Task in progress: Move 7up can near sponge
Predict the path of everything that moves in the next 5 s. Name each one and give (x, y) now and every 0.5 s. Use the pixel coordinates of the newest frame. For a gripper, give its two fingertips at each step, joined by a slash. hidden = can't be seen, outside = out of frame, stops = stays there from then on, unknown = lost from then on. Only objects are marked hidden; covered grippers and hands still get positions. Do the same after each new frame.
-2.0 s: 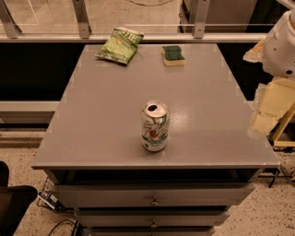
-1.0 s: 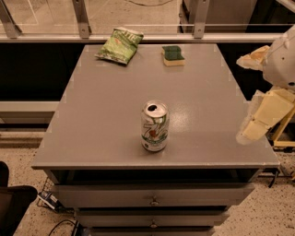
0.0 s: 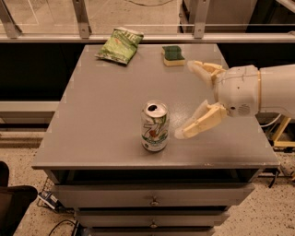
7up can: (155, 126) (155, 126) (155, 126) (155, 126) (155, 126) (155, 126) (155, 126) (155, 126) (154, 125) (153, 123) (150, 116)
robot gripper: (189, 64)/(177, 135) (174, 69)/(167, 136) (171, 73)/(164, 139) (171, 76)/(162, 143) (170, 83)/(160, 148) (167, 89)/(157, 153) (162, 95)/(152, 155) (152, 104)/(142, 139) (150, 107)/(141, 134) (148, 104)/(140, 131) (146, 97)/(138, 124)

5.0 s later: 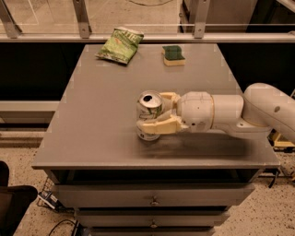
7up can: (150, 116) (158, 87) (172, 60) (187, 45) (197, 35) (201, 37) (200, 43) (202, 45) (204, 47) (207, 45) (205, 44)
robot gripper: (146, 97)/(138, 124) (154, 69)/(147, 96) (169, 41)/(162, 67) (183, 29)/(176, 49) (194, 23)/(186, 38) (198, 25)/(190, 39) (197, 33)/(189, 44) (199, 35)/(191, 45) (201, 36)/(193, 47) (203, 35)/(195, 45) (202, 34)/(194, 43)

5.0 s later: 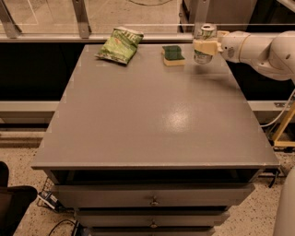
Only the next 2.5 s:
7up can: (205, 44) (203, 43) (202, 46) (200, 46) (198, 47) (197, 47)
robot gripper: (202, 34)/(194, 43) (200, 34)/(192, 43) (199, 36)/(191, 46) (197, 36)/(189, 46) (195, 36)/(187, 47) (195, 36)/(186, 47)

